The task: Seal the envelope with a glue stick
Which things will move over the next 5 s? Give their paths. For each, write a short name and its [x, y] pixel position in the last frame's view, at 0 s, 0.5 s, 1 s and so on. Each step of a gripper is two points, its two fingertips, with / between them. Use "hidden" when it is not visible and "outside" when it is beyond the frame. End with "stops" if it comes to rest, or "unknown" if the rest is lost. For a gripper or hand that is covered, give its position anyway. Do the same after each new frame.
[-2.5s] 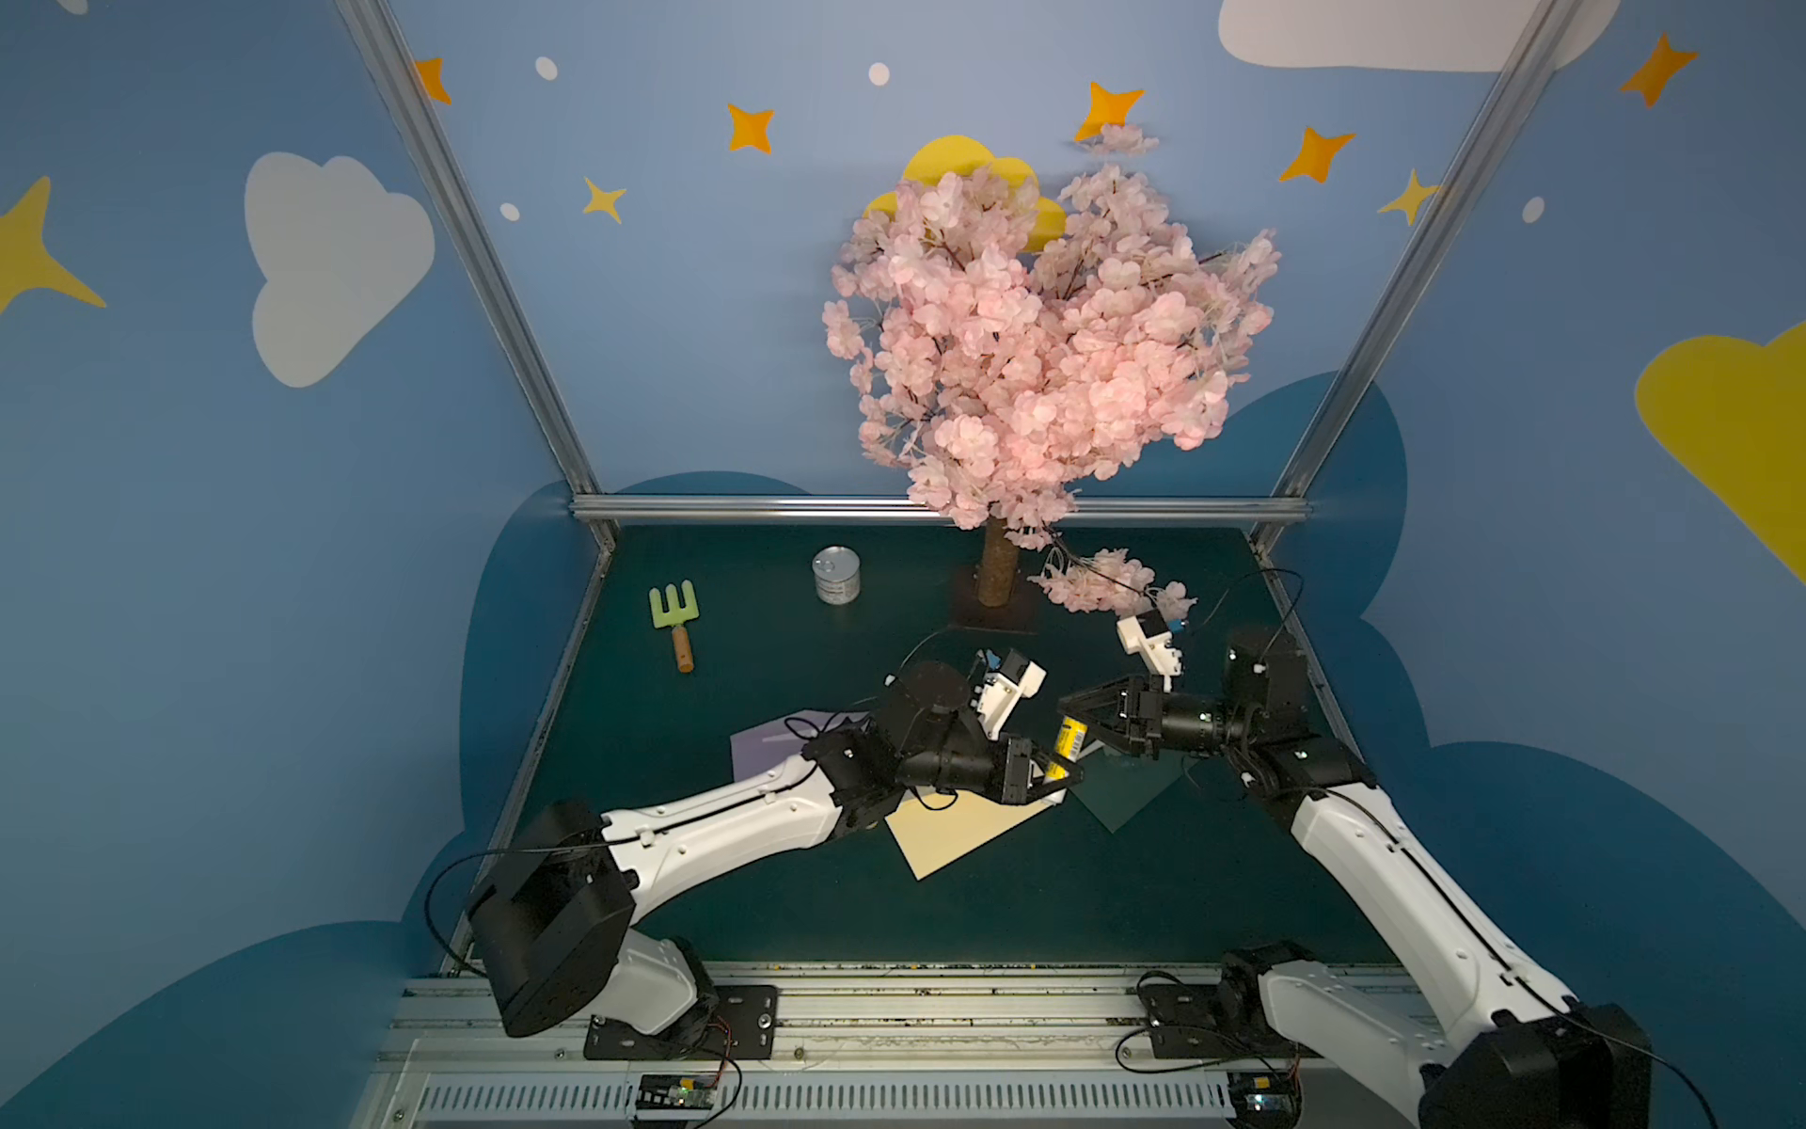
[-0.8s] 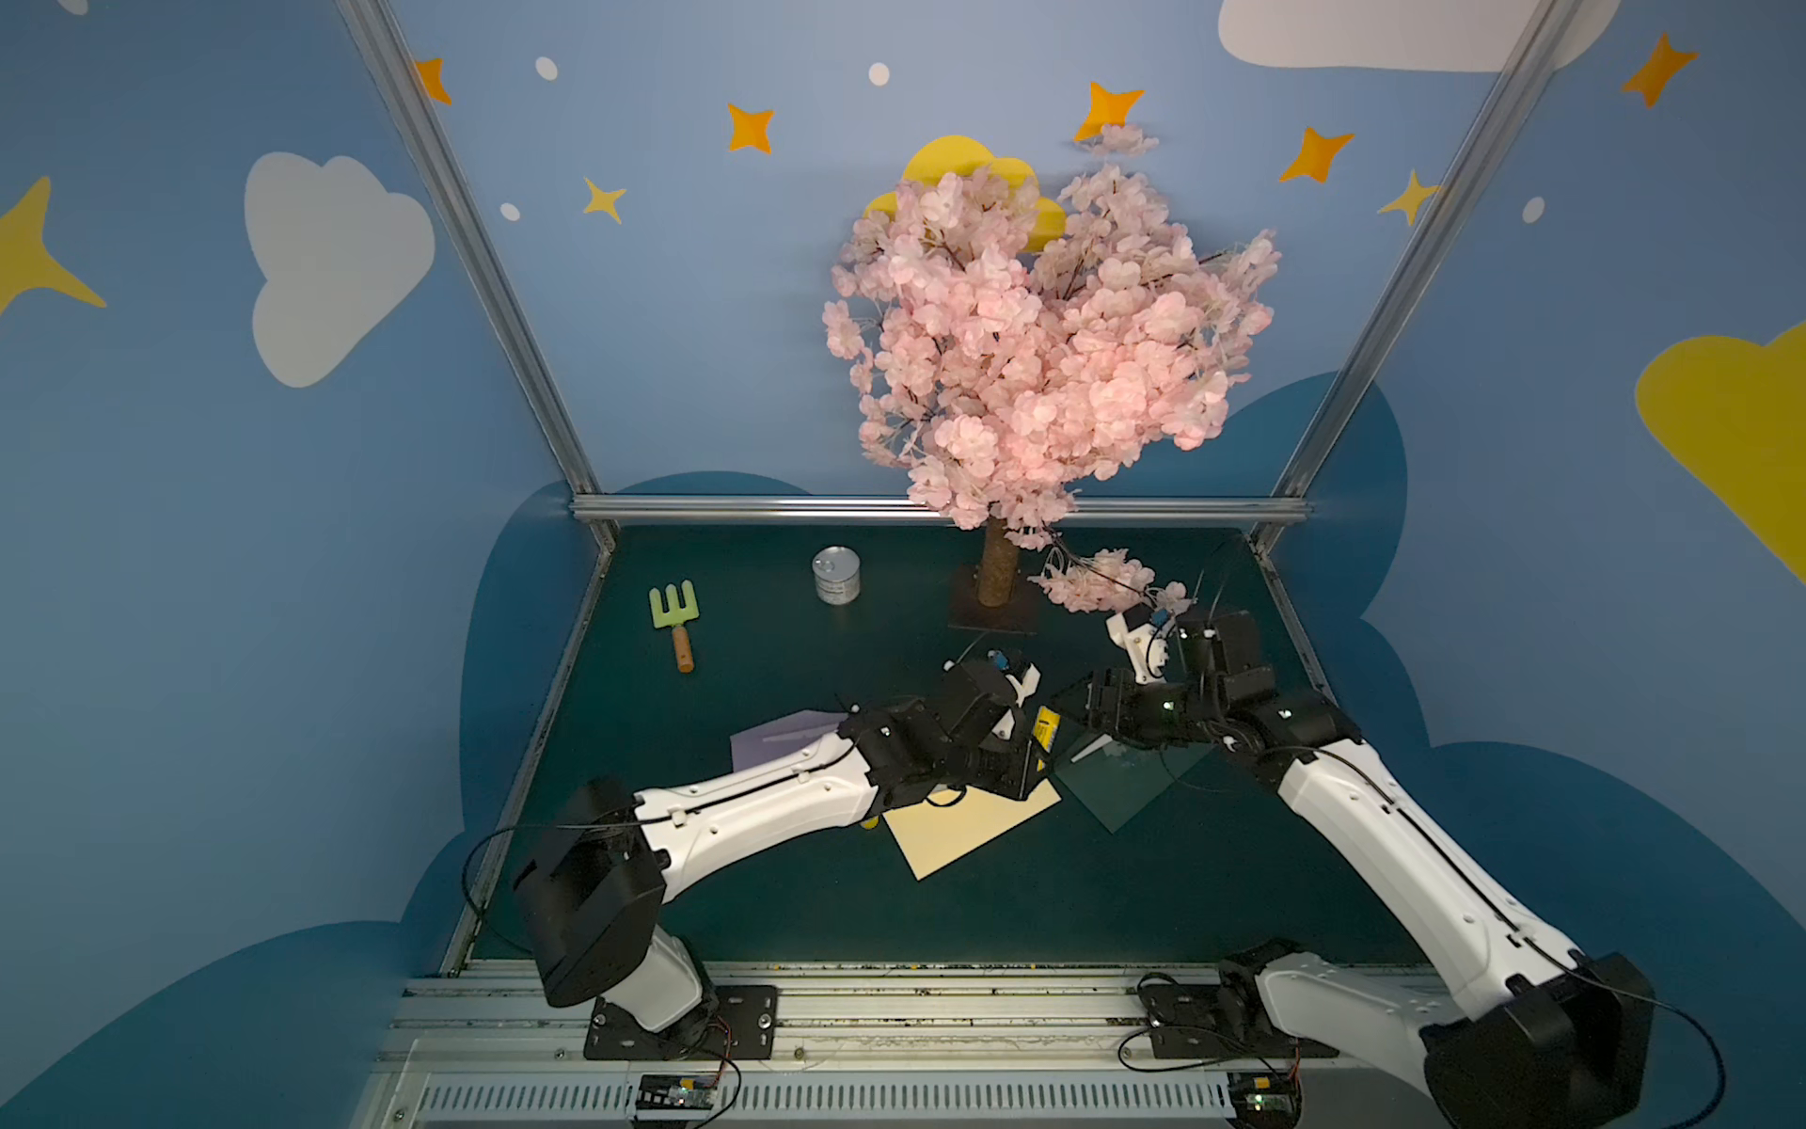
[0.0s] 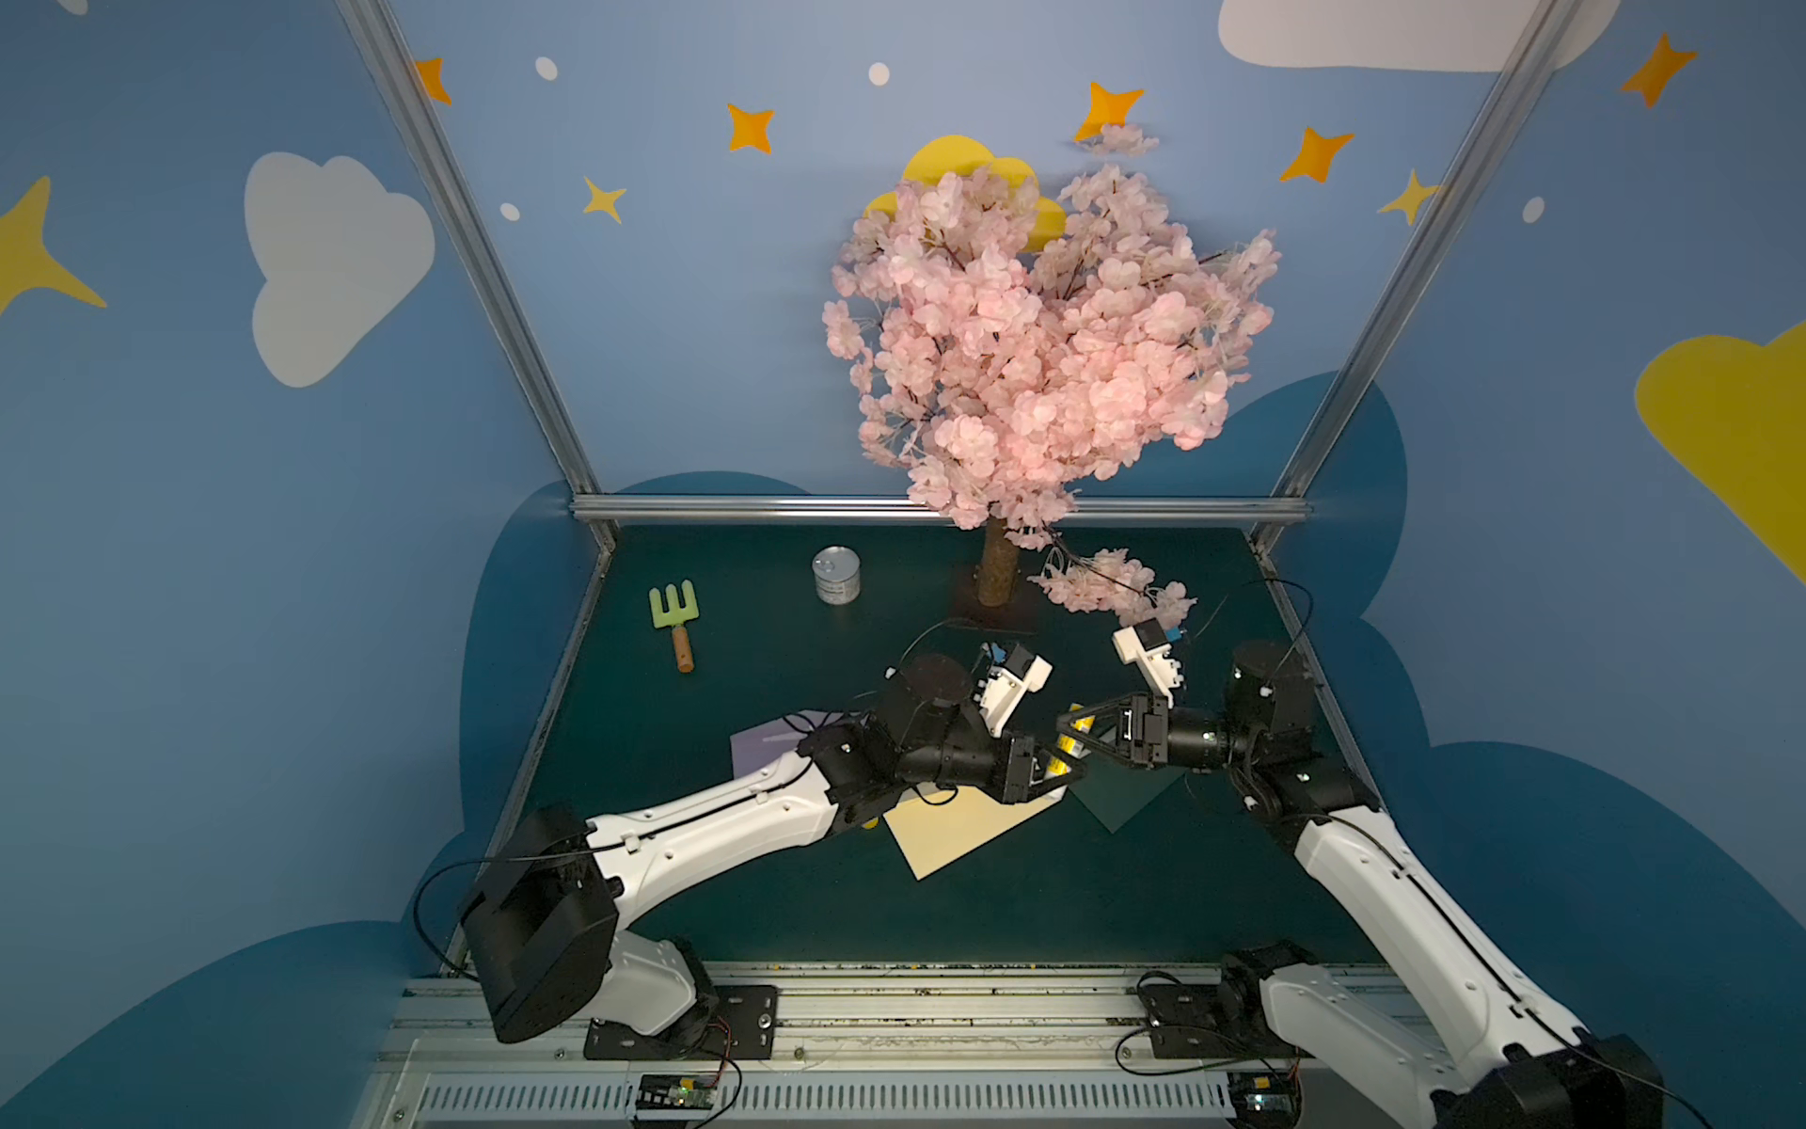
yellow glue stick: [1070, 748] [1077, 738] [1084, 728] [1143, 759] [1174, 759] [1169, 752] [1153, 763] stops
robot's left gripper: [1070, 760]/[1081, 766] [1078, 760]/[1087, 765] [1040, 748]/[1074, 763] [1027, 735]/[1067, 757] [1072, 714]/[1100, 739] [1076, 725]/[1094, 744] [1091, 745]/[1095, 750] [1082, 754]/[1082, 754] [1074, 763]/[1079, 767] [1081, 747]/[1099, 761] [1087, 765]/[1088, 765]
robot's right gripper: [1059, 725]/[1059, 729] [1059, 728]/[1057, 727] [1065, 712]/[1069, 711] [1136, 729]/[1150, 732] [1174, 732]/[1189, 740] [1164, 726]/[1177, 735] [1156, 739]/[1168, 747] [1146, 742]/[1162, 746] [1148, 725]/[1164, 729] [1152, 719]/[1166, 724] [1137, 731]/[1152, 736]

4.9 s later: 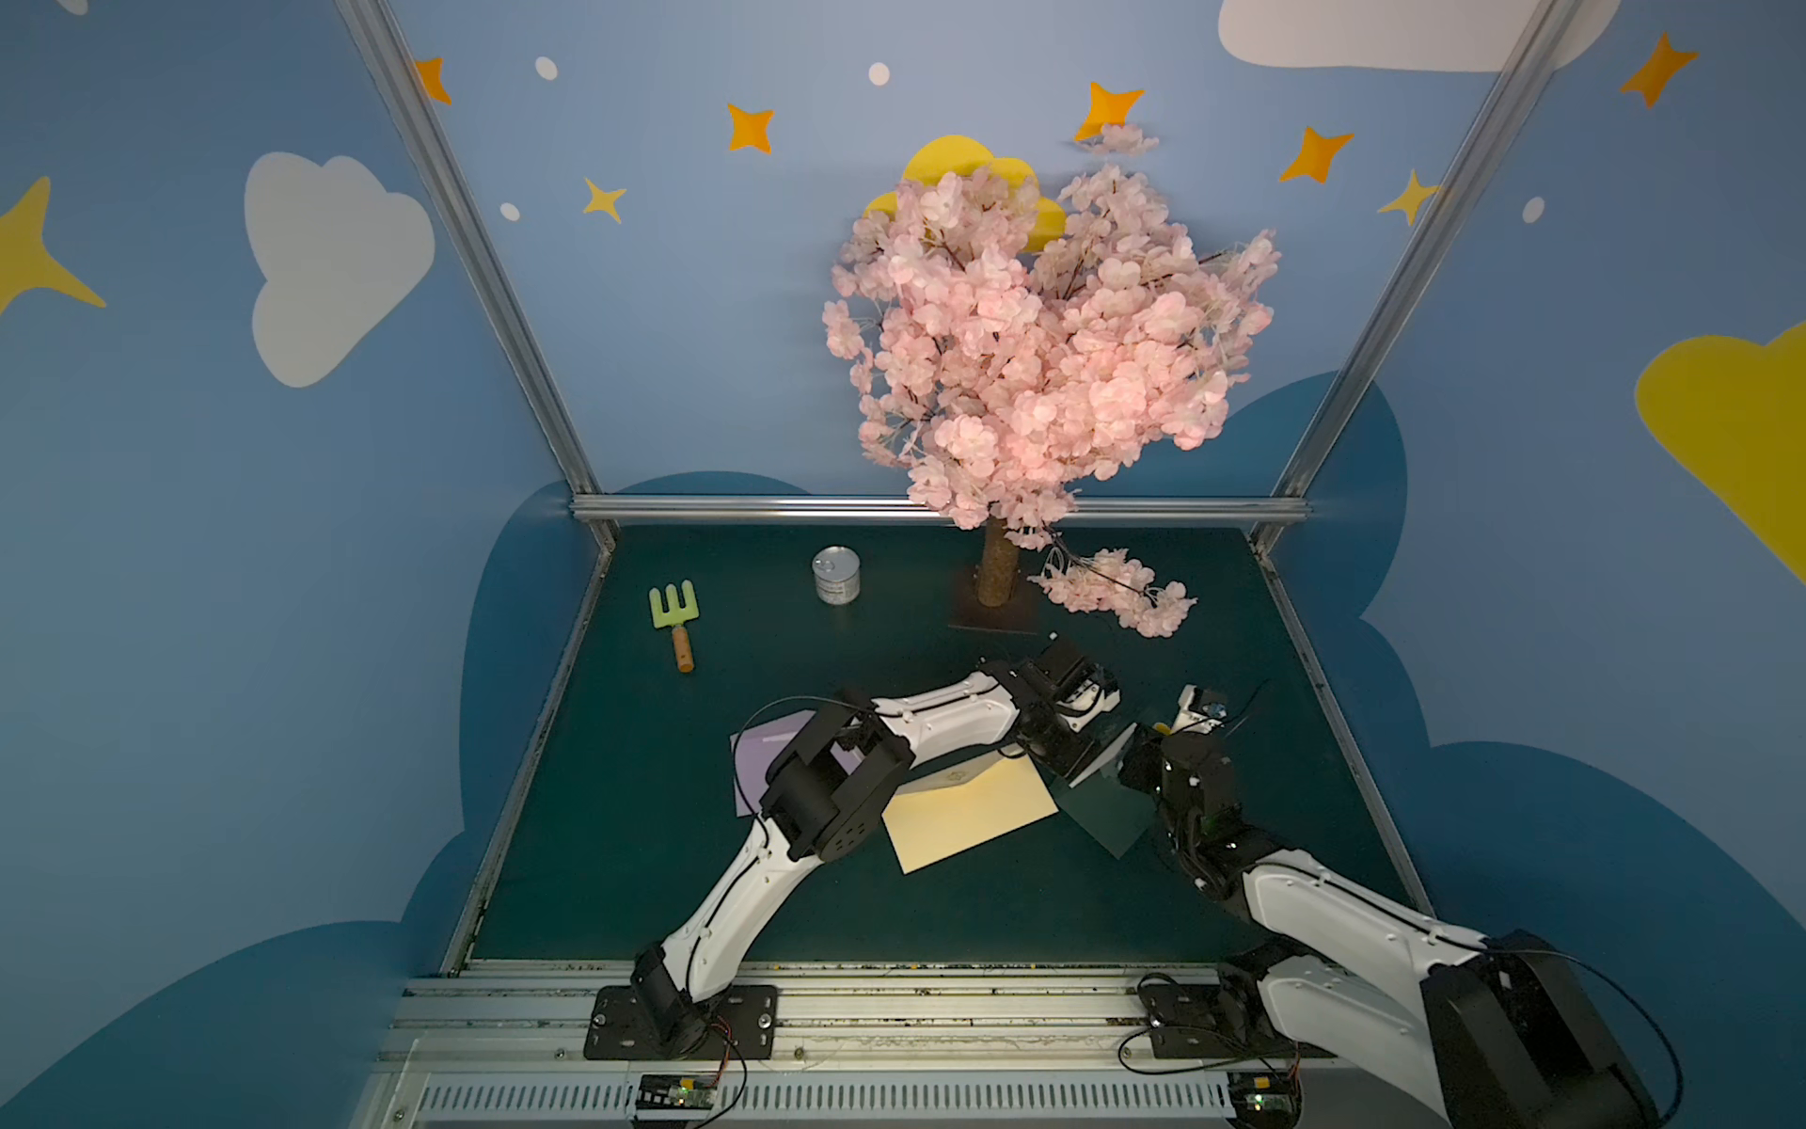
yellow glue stick: [1151, 748] [1143, 759] [1143, 751] [1122, 767] [1102, 773] [1102, 755] [1115, 758] [1133, 765] [1138, 759] stops

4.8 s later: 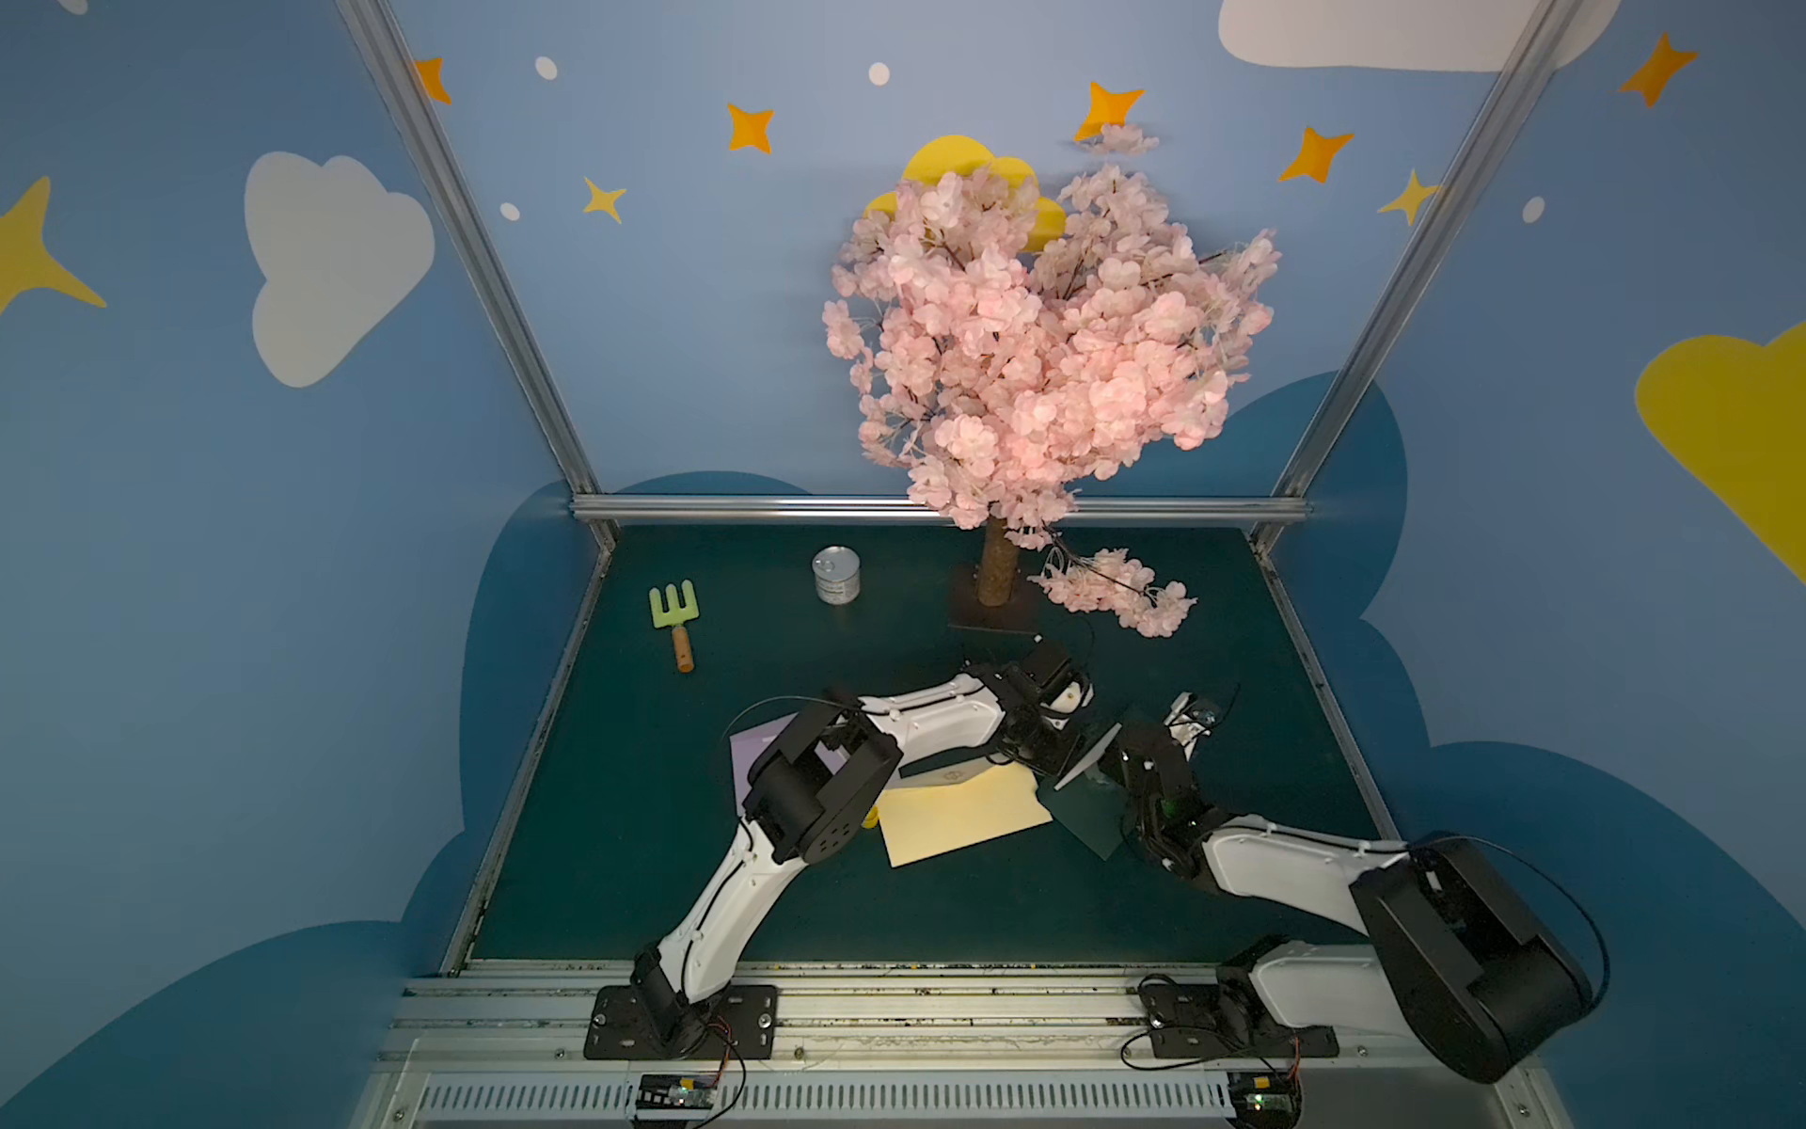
yellow glue stick: [1134, 754] [1158, 751] [1182, 749] [1198, 750] [1202, 754] [1206, 756] stops
robot's left gripper: [1068, 762]/[1068, 763] [1062, 757]/[1062, 757] [1083, 766]/[1084, 766] [1058, 783]/[1092, 788] [1067, 721]/[1068, 721] [1106, 736]/[1107, 736] [1115, 763]/[1115, 763] [1122, 773]/[1122, 773] [1124, 778]/[1124, 778] [1119, 776]/[1120, 776] [1114, 754]/[1114, 754]
robot's right gripper: [1130, 729]/[1143, 737] [1185, 700]/[1198, 710] [1201, 716]/[1213, 726] [1215, 727]/[1227, 737] [1217, 732]/[1229, 742] [1224, 732]/[1236, 743] [1227, 732]/[1239, 743] [1225, 737]/[1236, 747] stops

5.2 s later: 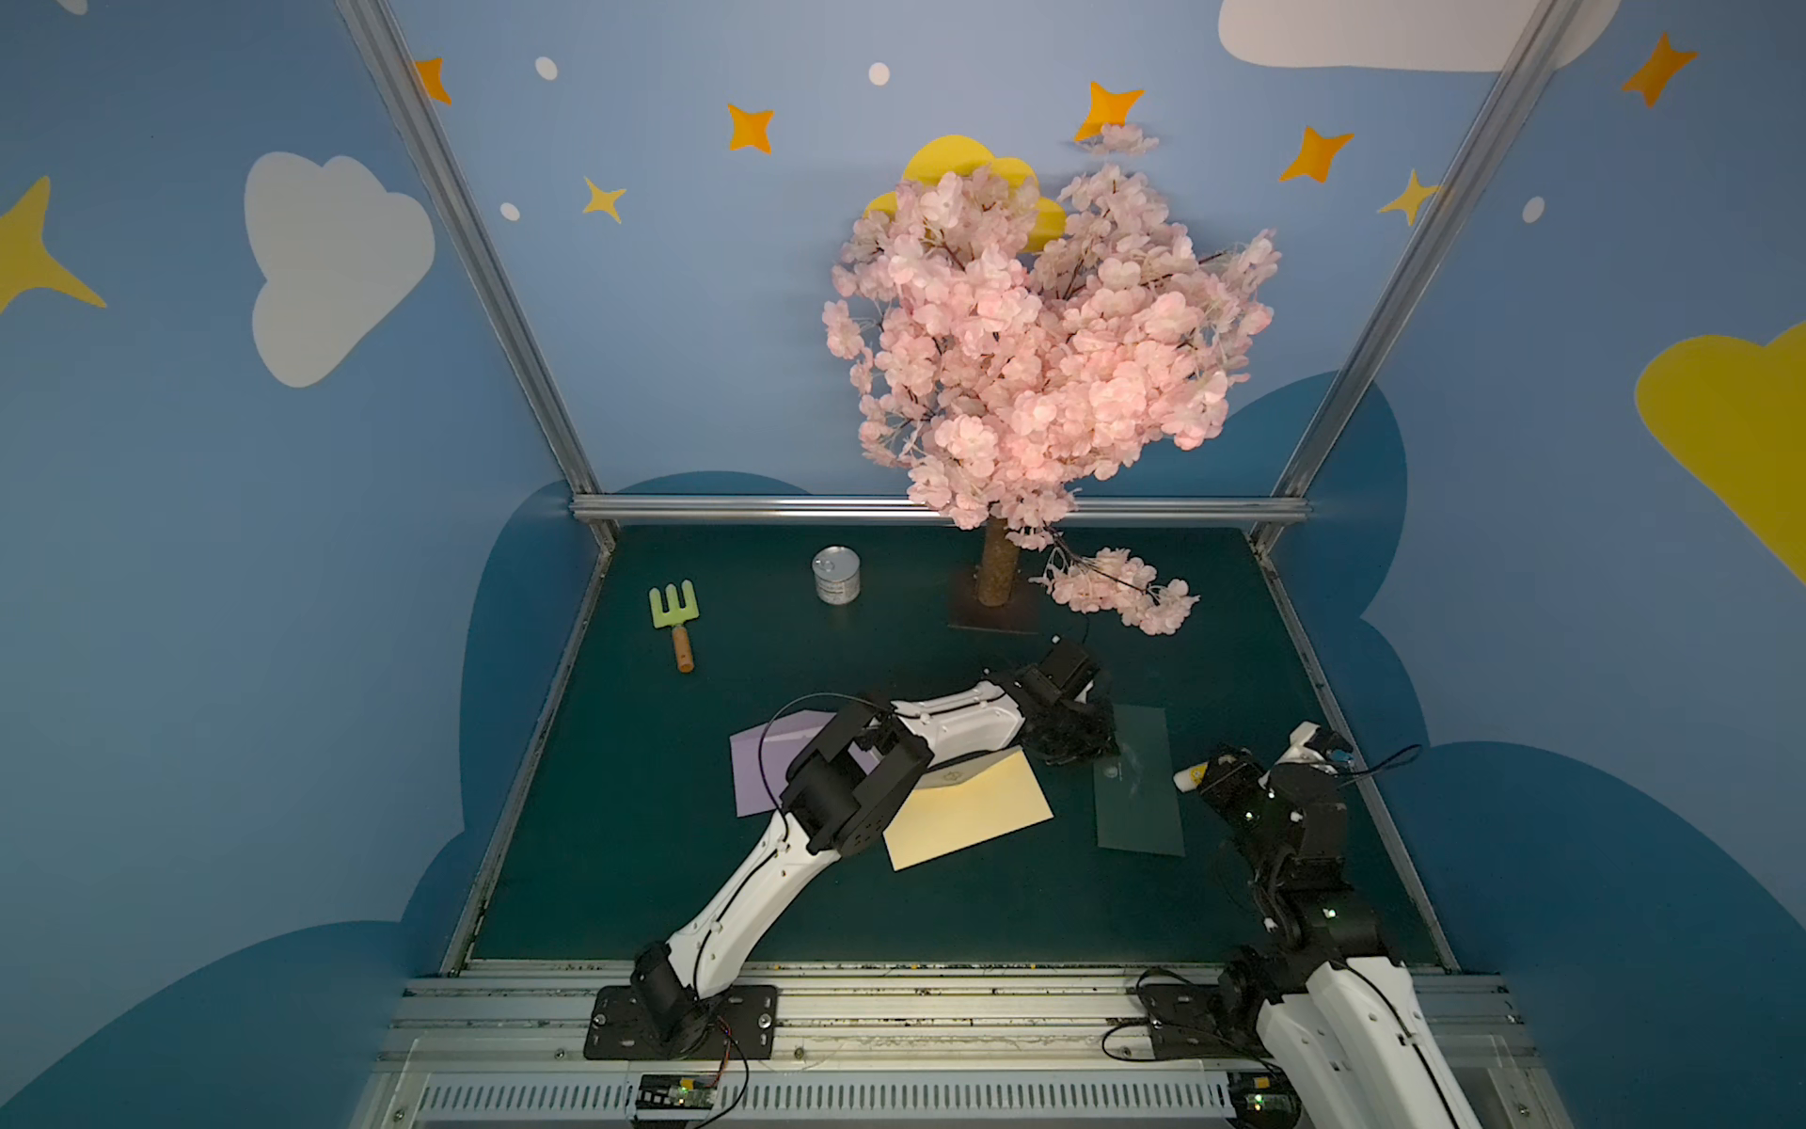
robot's left gripper: [1114, 749]/[1114, 749] [1116, 767]/[1116, 767] [1125, 782]/[1125, 782] [1124, 777]/[1124, 777] [1104, 746]/[1104, 746] [1104, 741]/[1104, 741] [1116, 779]/[1116, 779] [1111, 790]/[1111, 790] [1118, 789]/[1119, 789] [1092, 779]/[1106, 775] [1033, 737]/[1069, 732]

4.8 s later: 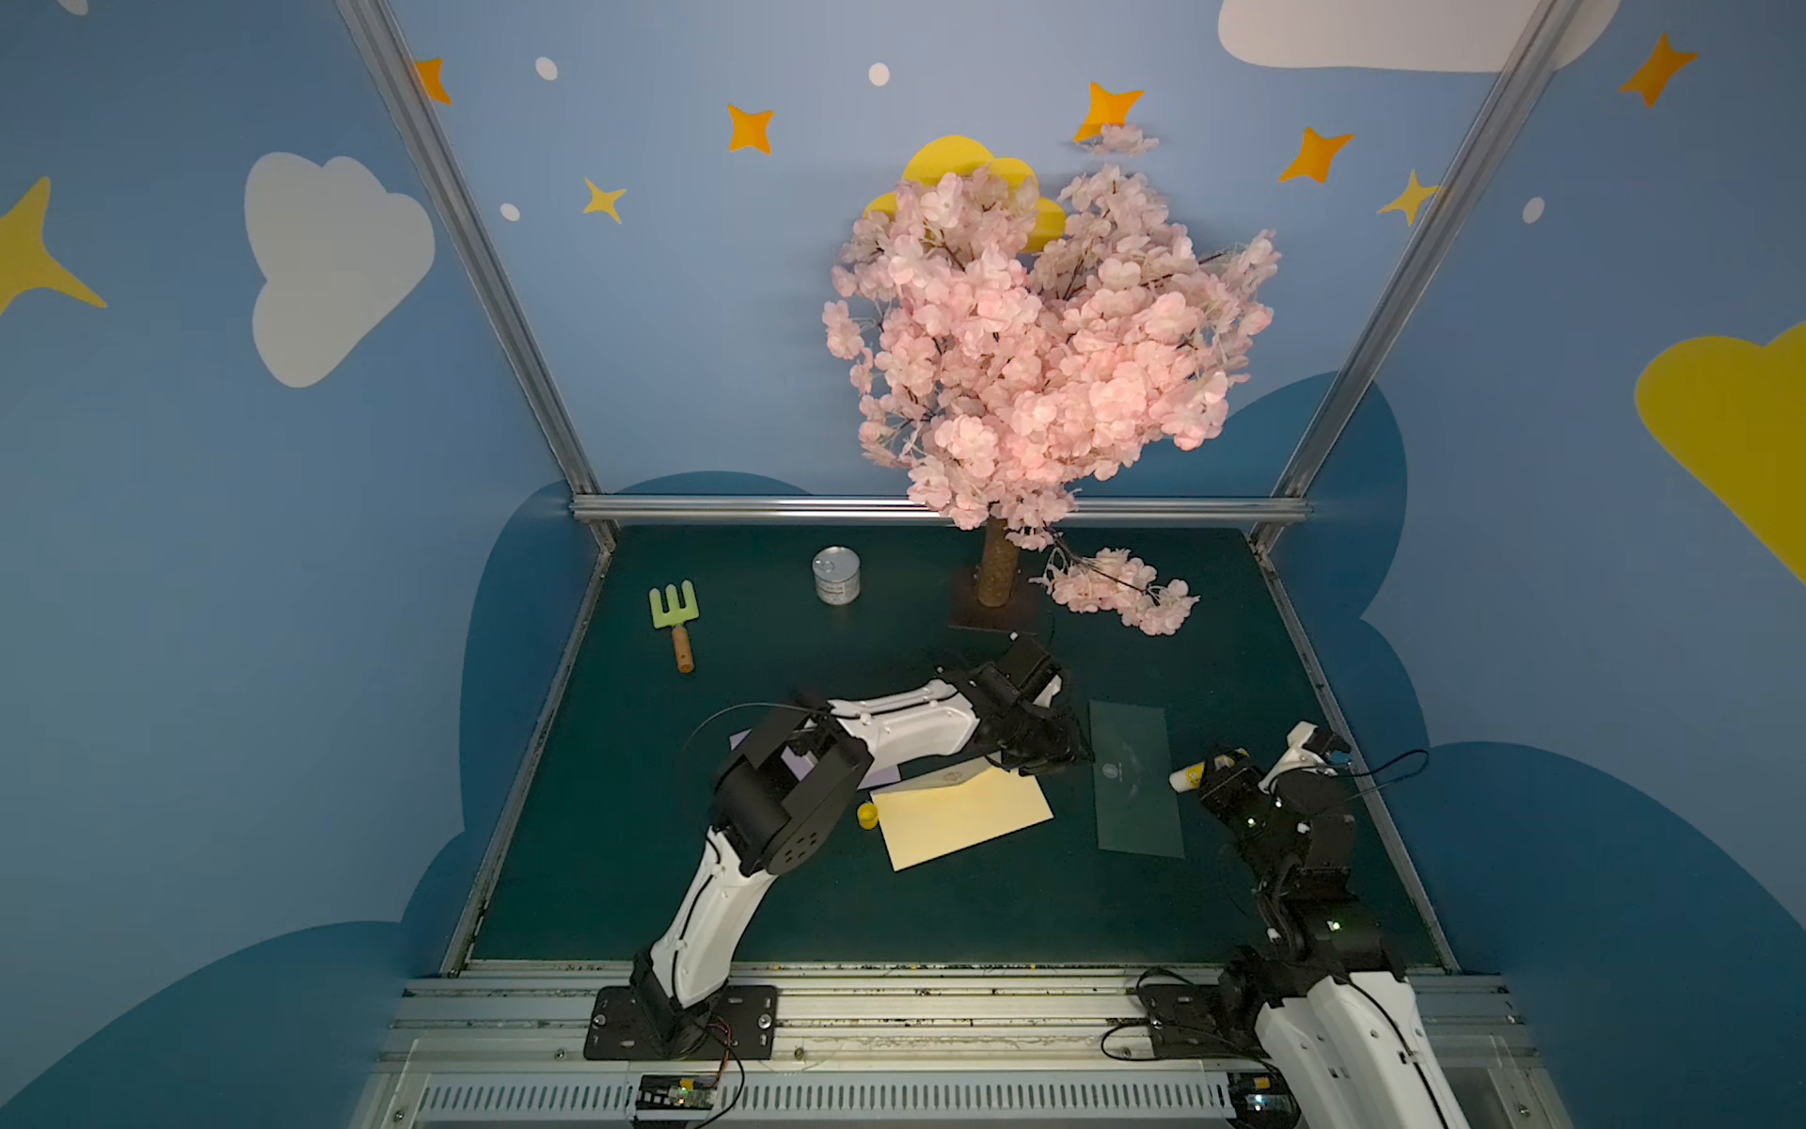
yellow glue stick: [1202, 771] [1142, 767] [1106, 765] [1102, 765] [1092, 765] [1080, 765] [1038, 755] [992, 751] [995, 757] [990, 775] [988, 790]
robot's left gripper: [1066, 760]/[1093, 754] [939, 763]/[994, 765] [920, 760]/[974, 787] [922, 774]/[959, 808] [943, 762]/[955, 773] [963, 760]/[963, 760] [952, 762]/[952, 762] stops
robot's right gripper: [1215, 745]/[1226, 755] [1131, 739]/[1141, 743] [1101, 739]/[1111, 741] [1100, 739]/[1111, 741] [1095, 741]/[1105, 743] [1071, 743]/[1081, 744] [1021, 739]/[1033, 736] [972, 740]/[983, 734] [981, 738]/[993, 730] [972, 765]/[984, 756] [978, 781]/[990, 771]

